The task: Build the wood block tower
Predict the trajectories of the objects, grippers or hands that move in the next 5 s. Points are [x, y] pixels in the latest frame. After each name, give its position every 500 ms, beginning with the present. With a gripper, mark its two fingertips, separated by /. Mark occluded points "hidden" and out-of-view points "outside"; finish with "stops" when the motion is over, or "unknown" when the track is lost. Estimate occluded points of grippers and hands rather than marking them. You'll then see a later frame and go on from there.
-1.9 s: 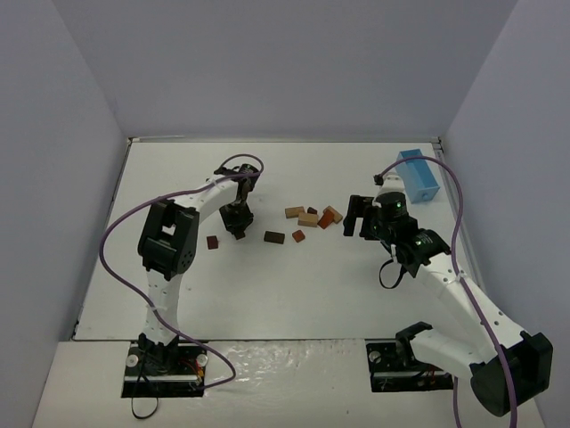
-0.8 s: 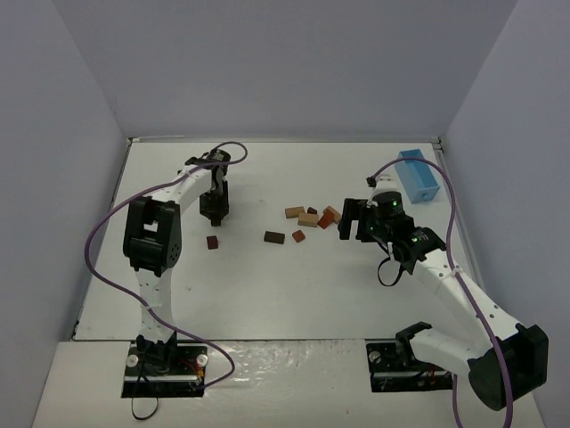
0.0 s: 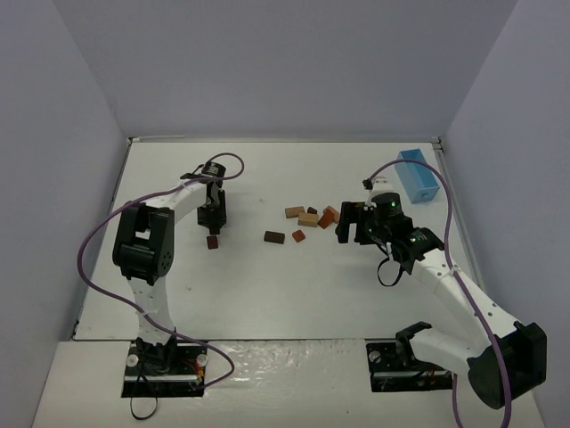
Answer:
dark brown rectangular block: [274, 237] [274, 237] [274, 237] [274, 237] [274, 237] [274, 237] [274, 237] [260, 248] [251, 260] stops
left gripper: [208, 226]/[220, 226] [206, 228]/[219, 227] [206, 230]/[218, 229] [206, 231]/[218, 230] [201, 231]/[224, 228] [184, 216]/[215, 212] [173, 240]/[205, 232] [173, 247]/[205, 239] [173, 253]/[205, 240] [209, 259]/[238, 244] [236, 263]/[263, 249]
right gripper: [342, 242]/[374, 243] [342, 243]/[374, 245] [342, 244]/[374, 245] [342, 244]/[374, 245] [339, 246]/[371, 245] [299, 255]/[324, 240] [273, 246]/[285, 234] [256, 253]/[266, 243] [246, 265]/[260, 256] [299, 244]/[325, 243] [336, 237]/[369, 240]

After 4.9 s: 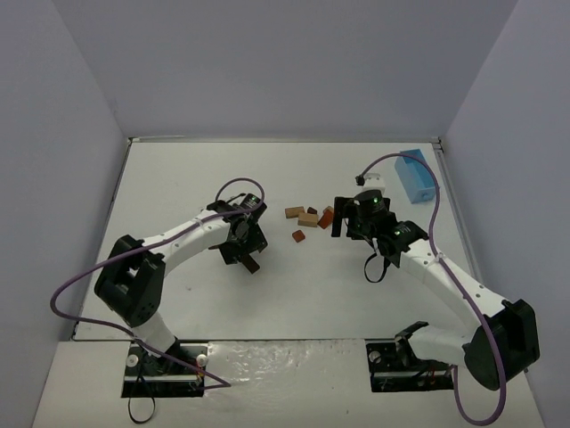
dark brown rectangular block: [249, 263] [249, 263] [249, 263] [249, 263] [248, 254] [231, 227] [214, 218] [213, 223] [211, 226] stops
left gripper: [235, 263]/[263, 249] [240, 264]/[265, 251] [240, 266]/[261, 255] [241, 267]/[258, 259] [241, 256]/[254, 250] [225, 228]/[238, 225] [208, 219]/[220, 217] [207, 223]/[219, 222] stops

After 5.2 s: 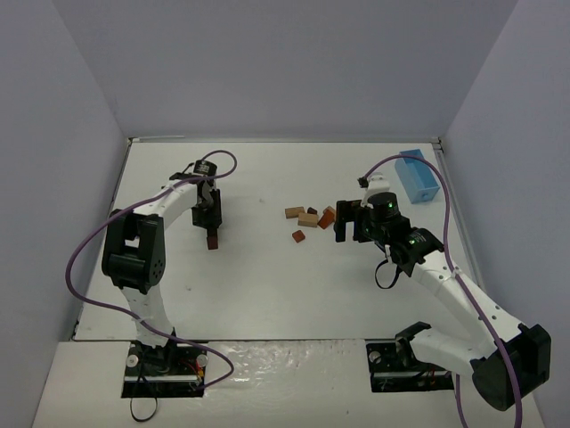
thick tan wooden block: [308, 219] [308, 219] [308, 219] [308, 219] [308, 219] [308, 219] [308, 219] hidden hidden [261, 238] [261, 238]
left gripper: [205, 226]/[217, 226] [205, 228]/[217, 227] [204, 228]/[218, 227] [200, 226]/[220, 224] [184, 219]/[213, 215] [172, 229]/[204, 223] [171, 243]/[203, 238] [169, 246]/[201, 240] [170, 246]/[202, 236] [188, 236]/[220, 225] [235, 228]/[268, 222]
right gripper: [340, 241]/[372, 242] [340, 241]/[372, 242] [339, 242]/[371, 242] [339, 242]/[371, 242] [327, 233]/[359, 230] [305, 222]/[335, 218] [292, 224]/[320, 223] [286, 226]/[309, 224] [251, 243]/[275, 238] [268, 235]/[300, 232] [340, 224]/[372, 230]

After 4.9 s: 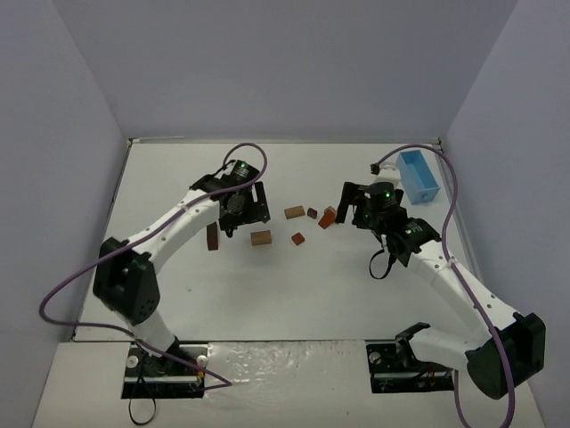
thick tan wooden block: [261, 238] [261, 238] [261, 238] [258, 232] [227, 201] [215, 196] [215, 210] [213, 215] stops
left gripper: [233, 226]/[266, 220] [243, 233]/[276, 228] [247, 238]/[277, 234] [246, 232]/[270, 230] [215, 201]/[239, 198] [203, 196]/[227, 193] [204, 209]/[227, 206] [202, 214]/[225, 211] [201, 216]/[224, 214] stops
right gripper: [339, 222]/[370, 229] [345, 231]/[377, 236] [346, 235]/[379, 240] [346, 235]/[378, 240] [345, 237]/[377, 241] stops

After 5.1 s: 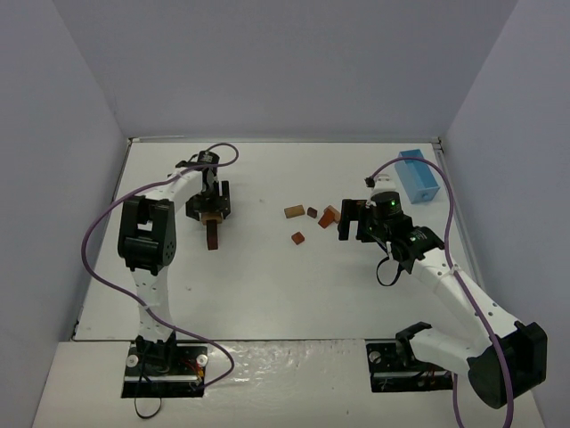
narrow tan wooden block: [334, 214] [334, 214] [334, 214] [333, 214] [330, 213] [330, 214] hidden hidden hidden [253, 243] [253, 243]
reddish-brown wedge block: [326, 219] [326, 219] [326, 219] [325, 220] [322, 221] [315, 224] [313, 225] [313, 225] [313, 225] hidden [313, 225]
left gripper: [197, 219]/[226, 217] [188, 188]/[220, 184] [178, 219]/[210, 215] [179, 238]/[211, 235] [180, 238]/[213, 235] [183, 238]/[215, 235] [181, 238]/[213, 234] [175, 240]/[207, 233] [173, 241]/[204, 231] [204, 233]/[236, 226] [233, 243]/[264, 235]
right gripper: [343, 239]/[375, 242] [337, 231]/[369, 233] [331, 215]/[361, 216] [338, 208]/[364, 209] [330, 214]/[352, 210] [326, 221]/[343, 215] [322, 219]/[335, 215] [290, 224]/[303, 220] [248, 249]/[265, 245] [261, 243]/[293, 240] [327, 229]/[359, 234]

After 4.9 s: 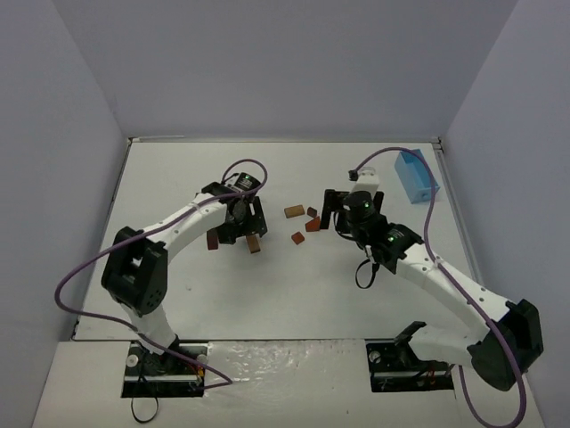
narrow tan wooden block: [253, 243] [253, 243] [252, 239] [235, 204] [215, 184] [213, 197] [213, 201] [212, 203] stops
left gripper: [232, 243]/[263, 235] [244, 246]/[268, 240] [245, 241]/[259, 237] [228, 206]/[241, 203] [209, 185]/[222, 183] [207, 197]/[219, 195] [206, 200]/[219, 200] [206, 202]/[218, 202] stops
right gripper: [323, 228]/[355, 233] [346, 236]/[378, 243] [345, 239]/[377, 244] [344, 241]/[376, 245] [342, 243]/[374, 246] stops

